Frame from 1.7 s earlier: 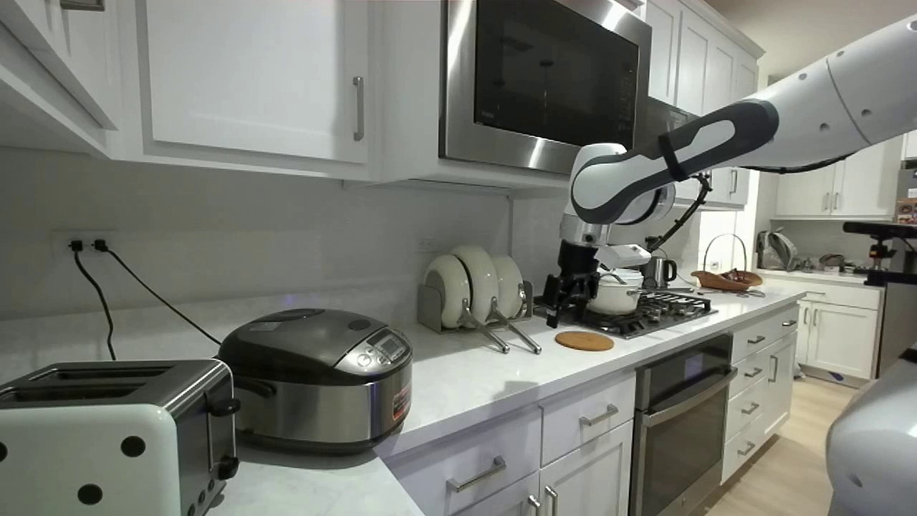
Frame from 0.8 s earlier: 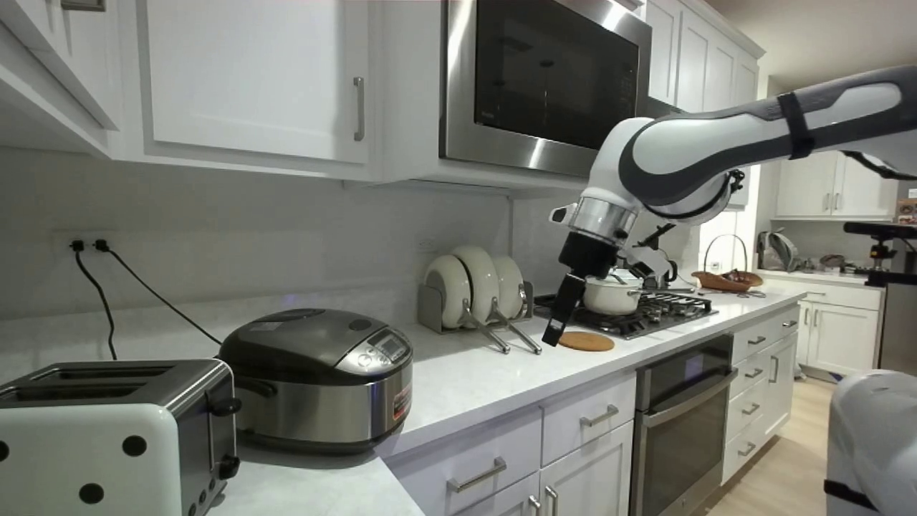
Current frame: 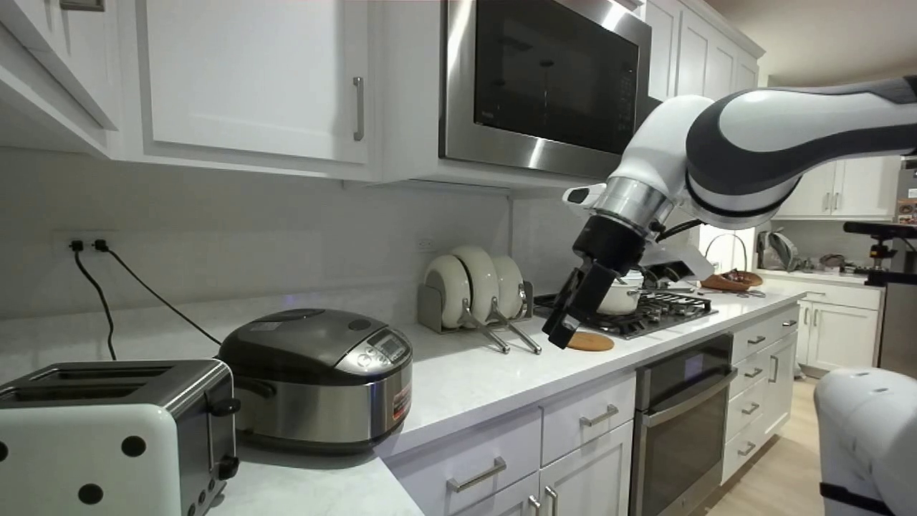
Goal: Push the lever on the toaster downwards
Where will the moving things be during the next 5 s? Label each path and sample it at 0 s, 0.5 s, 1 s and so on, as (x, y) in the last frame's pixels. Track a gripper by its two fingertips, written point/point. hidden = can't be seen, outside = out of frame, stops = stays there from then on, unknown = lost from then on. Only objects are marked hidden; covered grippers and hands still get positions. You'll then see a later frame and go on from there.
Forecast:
gripper: (545, 334)/(553, 344) (548, 334)/(557, 346) (550, 338)/(559, 352) (552, 341)/(563, 355) (550, 341)/(565, 357) (496, 400)/(525, 438) (433, 400)/(456, 443) (304, 437)/(277, 503) (228, 420)/(194, 456) (210, 390)/(207, 392) (215, 388)/(214, 388)

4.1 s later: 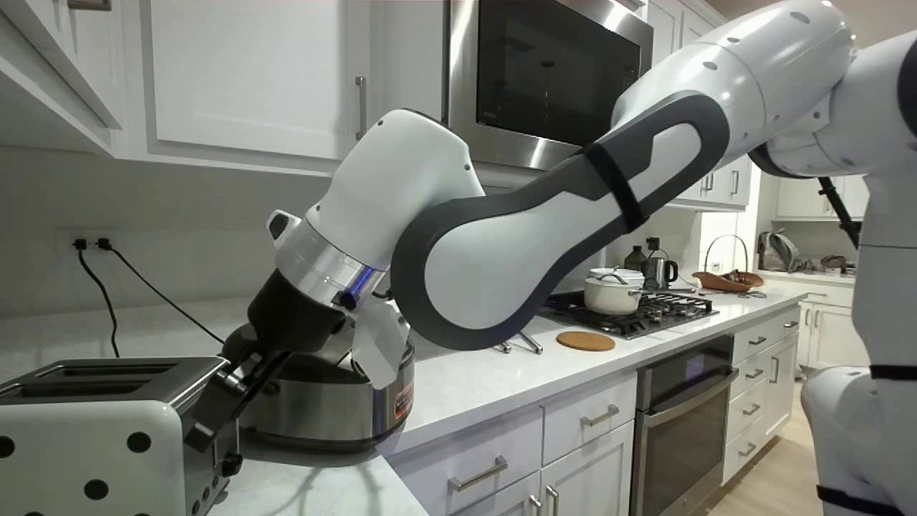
black toaster lever: (225, 407) (225, 407) (225, 407) (226, 407) (228, 408) (229, 415) (229, 427) (229, 440) (230, 449) stops
gripper: (226, 412)/(195, 443) (209, 389)/(208, 390) (216, 387)/(215, 387) (224, 379)/(223, 380) (224, 393)/(224, 394) (224, 398)/(224, 399) (225, 406)/(225, 407) (227, 431)/(227, 431) (228, 445)/(228, 445) (228, 448)/(228, 448) (230, 452)/(230, 453)

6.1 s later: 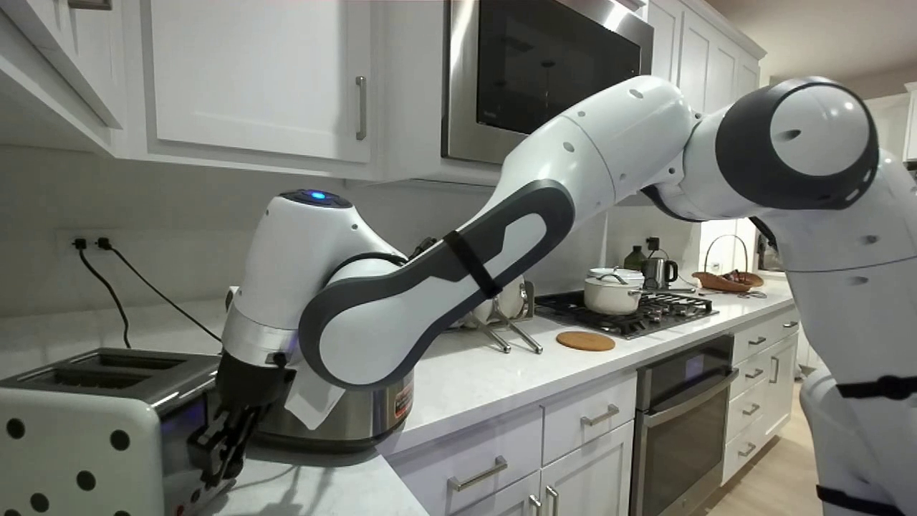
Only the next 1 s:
gripper: (232, 457)/(212, 479) (211, 432)/(153, 490) (238, 354)/(185, 401)

